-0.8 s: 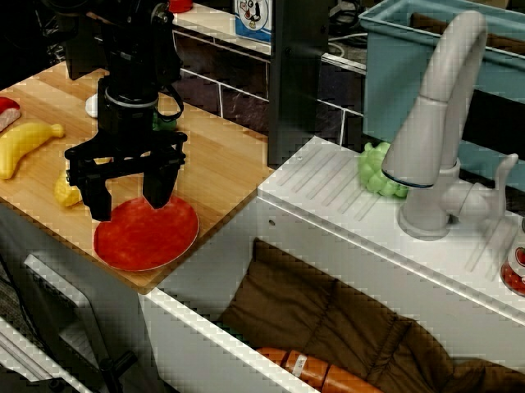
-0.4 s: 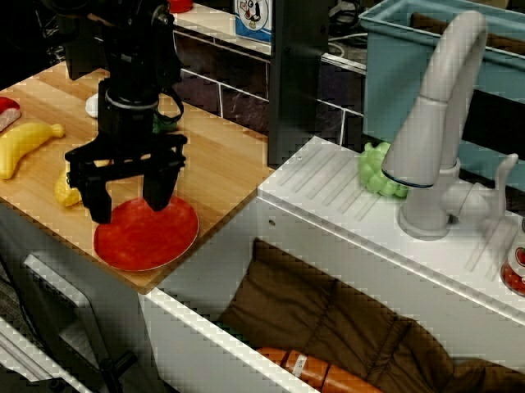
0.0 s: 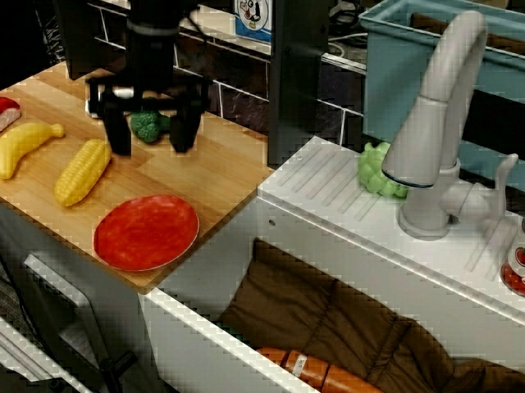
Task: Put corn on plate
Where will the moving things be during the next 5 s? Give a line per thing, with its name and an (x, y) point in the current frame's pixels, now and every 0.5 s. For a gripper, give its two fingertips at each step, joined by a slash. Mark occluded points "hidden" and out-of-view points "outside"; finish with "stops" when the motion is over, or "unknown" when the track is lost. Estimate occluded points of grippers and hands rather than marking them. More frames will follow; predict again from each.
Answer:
yellow corn cob: (83, 172) (83, 172) (83, 172) (83, 172) (83, 172) (83, 173) (85, 170) (94, 148) (115, 110) (110, 167) (99, 250)
black robot gripper: (122, 154)/(182, 151) (71, 133)/(129, 127) (43, 124)/(99, 118) (49, 133)/(103, 130) (56, 141)/(107, 142) (59, 161)/(111, 164) (62, 176)/(113, 178) (70, 158)/(120, 155) (90, 120)/(146, 116) (83, 176)/(142, 174) (71, 259)/(130, 256)

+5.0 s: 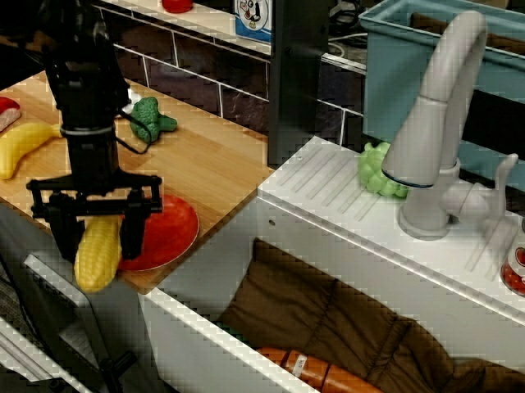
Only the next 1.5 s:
yellow corn cob: (99, 250) (152, 220) (161, 224) (161, 229)
black robot gripper: (71, 259)/(130, 256) (125, 231)/(180, 228) (133, 225)/(193, 222) (132, 225)/(194, 222)

